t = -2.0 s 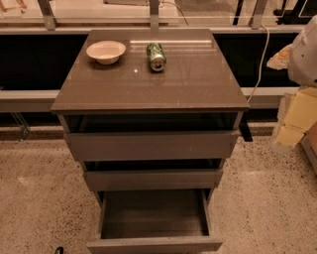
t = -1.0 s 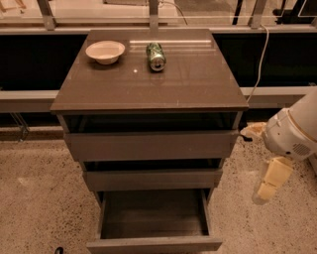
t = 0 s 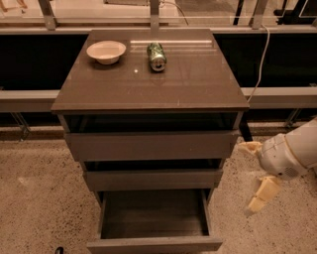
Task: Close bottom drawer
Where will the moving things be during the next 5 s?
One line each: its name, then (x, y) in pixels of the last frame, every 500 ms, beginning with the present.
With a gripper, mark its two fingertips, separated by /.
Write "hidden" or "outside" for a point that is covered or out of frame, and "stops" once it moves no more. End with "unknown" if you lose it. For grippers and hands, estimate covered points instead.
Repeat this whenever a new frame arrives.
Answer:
robot gripper with yellow fingers: (237, 146)/(247, 214) (237, 153)/(242, 221) (236, 155)/(240, 224) (226, 164)/(231, 231) (214, 183)/(219, 247) (209, 186)/(214, 248) (199, 190)/(206, 247) (194, 197)/(202, 249) (189, 205)/(199, 252) (183, 212)/(195, 252) (177, 216)/(190, 252)

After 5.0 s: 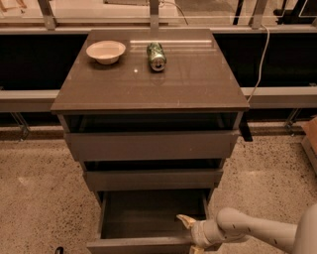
gray wooden drawer: (155, 220) (155, 220) (155, 220) (155, 220) (155, 220) (155, 220) (155, 220) (155, 220) (155, 216) (155, 211) (155, 206)
robot gripper with yellow fingers: (177, 216)/(190, 252) (173, 218)/(185, 252) (169, 221)/(178, 252) (169, 220)/(174, 252) (170, 218)/(174, 252) (170, 216)/(175, 252) (168, 215)/(173, 252) (165, 222)/(168, 251) (162, 222)/(164, 244) (159, 214)/(161, 234) (158, 206)/(159, 226)

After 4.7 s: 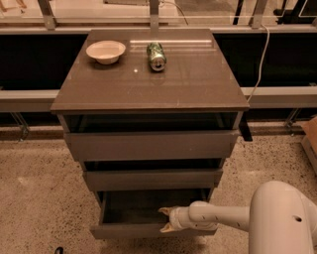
gray wooden drawer: (155, 209) (155, 205) (155, 202) (155, 200) (155, 200) (155, 200) (155, 201) (155, 203) (155, 207) stops
robot gripper with yellow fingers: (158, 210)/(160, 231) (157, 204)/(159, 224) (156, 198)/(158, 220) (157, 192)/(159, 222) (159, 189)/(162, 226) (162, 200)/(165, 231) (163, 206)/(164, 228) (163, 211)/(163, 225) (162, 218)/(162, 227) (163, 207)/(165, 240) (164, 202)/(168, 247)

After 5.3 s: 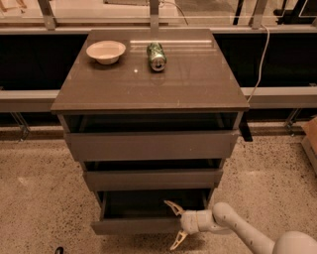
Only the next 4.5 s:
gray wooden drawer: (155, 206) (155, 206) (155, 206) (155, 206) (155, 206) (155, 206) (155, 206) (155, 205) (155, 197) (155, 191)
robot gripper with yellow fingers: (164, 201)/(170, 249) (162, 217)/(165, 248) (161, 228)/(162, 246) (161, 238)/(162, 243) (161, 240)/(161, 241) (159, 239)/(160, 241) (158, 238)/(158, 240) (155, 231)/(155, 233) (149, 217)/(149, 219) (145, 207)/(145, 208)

